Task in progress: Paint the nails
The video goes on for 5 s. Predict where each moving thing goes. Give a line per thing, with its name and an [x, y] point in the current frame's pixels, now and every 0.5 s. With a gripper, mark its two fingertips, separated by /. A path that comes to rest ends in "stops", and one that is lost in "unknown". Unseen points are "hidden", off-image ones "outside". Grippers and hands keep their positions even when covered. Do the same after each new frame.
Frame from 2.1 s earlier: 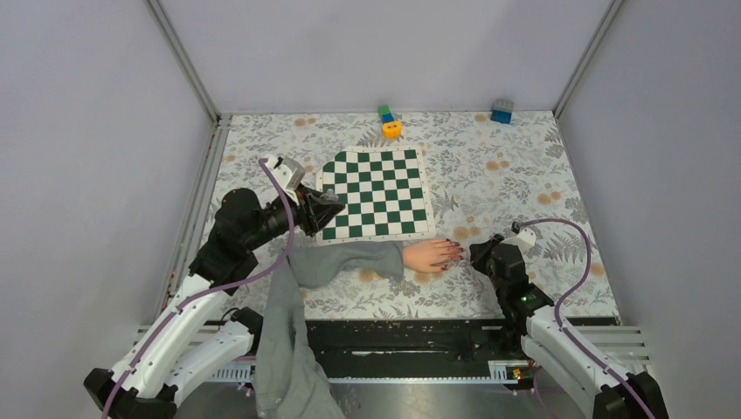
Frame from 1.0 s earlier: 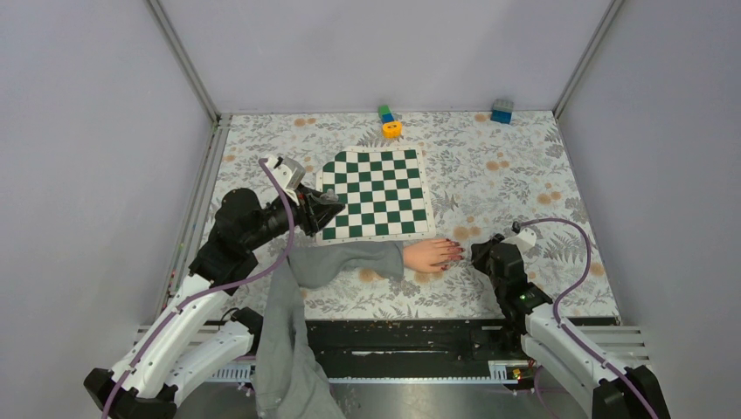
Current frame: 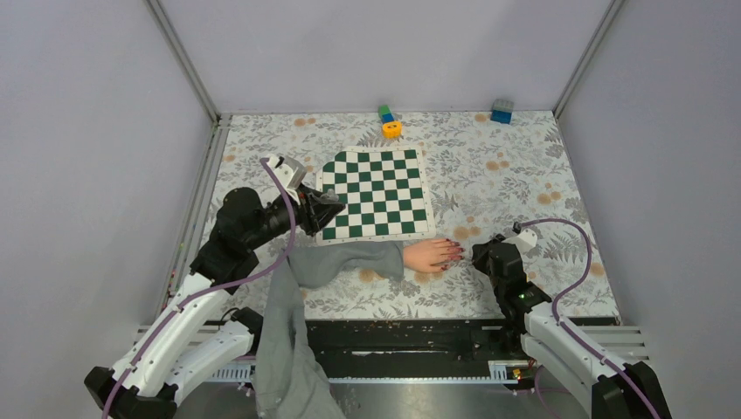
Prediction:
clear nail polish bottle: [330, 198] [330, 198] [330, 198] [330, 198] [329, 199] [334, 203] [344, 209] [357, 229] [363, 237] [368, 245] [372, 248]
white brush cap: [471, 258] [472, 258] [472, 258] [474, 257] [475, 253] [472, 244] [466, 230] [427, 217] [413, 216] [401, 217] [395, 216]
robot's left gripper: [340, 199]/[344, 203] [340, 199]/[344, 203] [340, 199]/[344, 203] [339, 199]/[344, 203] [338, 200]/[343, 203] [340, 200]/[345, 204] [356, 206]/[359, 212] [370, 235]/[371, 242] [375, 244]/[375, 250] [380, 253]/[379, 259] [383, 256]/[382, 262]
robot's right gripper: [477, 247]/[479, 248] [478, 247]/[480, 248] [479, 247]/[480, 248] [480, 244]/[482, 245] [481, 236]/[483, 237] [478, 232]/[480, 233] [470, 223]/[471, 223] [426, 206]/[427, 206] [414, 213]/[414, 212] [401, 214]/[401, 213] [393, 214]/[394, 213]

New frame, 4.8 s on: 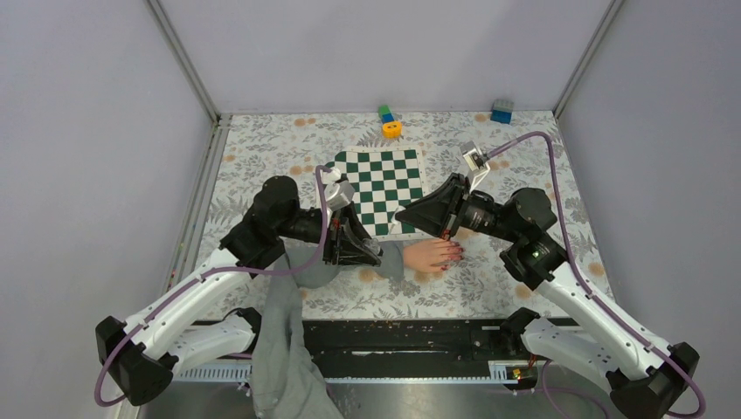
white brush cap: [396, 215] [392, 218] [388, 221] [387, 221] [386, 222] [383, 226] [380, 229] [379, 232] stops
robot's right gripper: [396, 213]/[396, 211] [387, 220]/[387, 218] [385, 220]/[385, 218] [385, 219]/[385, 217] [385, 219]/[385, 218] [382, 223]/[382, 221] [381, 225]/[381, 223] [378, 226]/[379, 225] [374, 229]/[375, 227] stops

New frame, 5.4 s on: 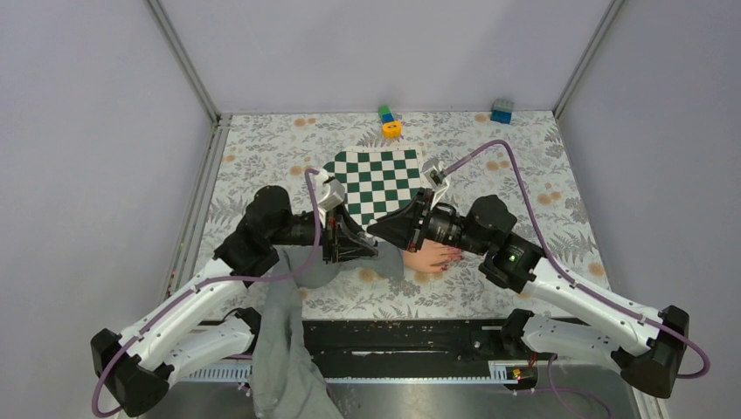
clear nail polish bottle: [367, 241] [361, 230] [359, 226] [365, 228] [366, 245] [367, 262] [367, 263] [368, 263] [368, 263] [368, 256] [365, 248]
white brush cap: [372, 230] [366, 219] [366, 215] [372, 216] [373, 234] [375, 252] [375, 252] [374, 251] [372, 248] [372, 241] [369, 234]
robot's left gripper: [378, 244]/[378, 250] [370, 233]/[373, 238] [366, 227]/[370, 232] [375, 232]/[377, 237] [388, 249]/[386, 255] [382, 275]/[378, 281] [382, 275]/[378, 282] [382, 274]/[378, 280] [381, 272]/[378, 278] [381, 263]/[378, 269] [377, 251]/[377, 257]
robot's right gripper: [368, 226]/[369, 225] [365, 216]/[367, 215] [355, 223]/[372, 220] [385, 219]/[403, 209] [410, 253]/[419, 219] [380, 268]/[376, 234] [371, 262]/[367, 239] [367, 257]/[365, 245] [365, 253]/[364, 247] [364, 246]/[364, 239] [359, 234]/[361, 229]

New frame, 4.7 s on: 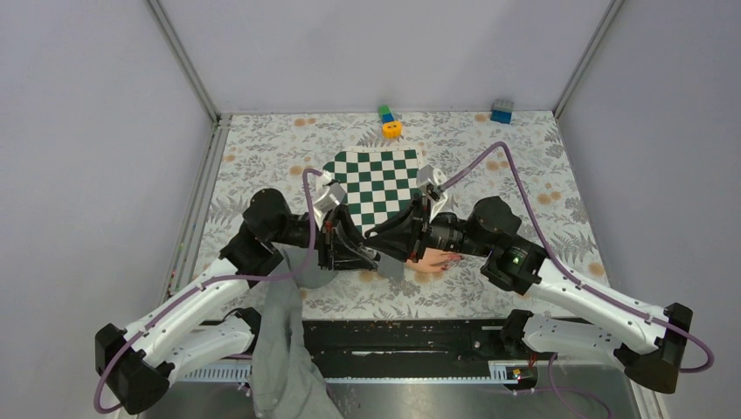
clear nail polish bottle: [368, 252] [362, 244] [357, 236] [351, 228] [350, 226] [354, 233] [354, 246] [353, 249] stops
white brush cap: [372, 237] [366, 230] [360, 223] [355, 217] [356, 215] [359, 222] [358, 235] [358, 238] stops
robot's left gripper: [380, 258]/[379, 264] [373, 245]/[373, 251] [365, 236]/[368, 240] [359, 232]/[363, 236] [361, 223]/[365, 228] [368, 235]/[369, 242] [373, 252]/[370, 260] [371, 261]/[366, 268] stops
robot's right gripper: [363, 241]/[364, 235] [355, 229]/[357, 224] [352, 219]/[356, 217] [350, 214]/[354, 215] [354, 216]/[372, 214] [385, 234]/[399, 215] [385, 257]/[390, 225] [371, 254]/[373, 228] [365, 250]/[365, 228] [357, 247]/[356, 228] [353, 242]/[352, 234]

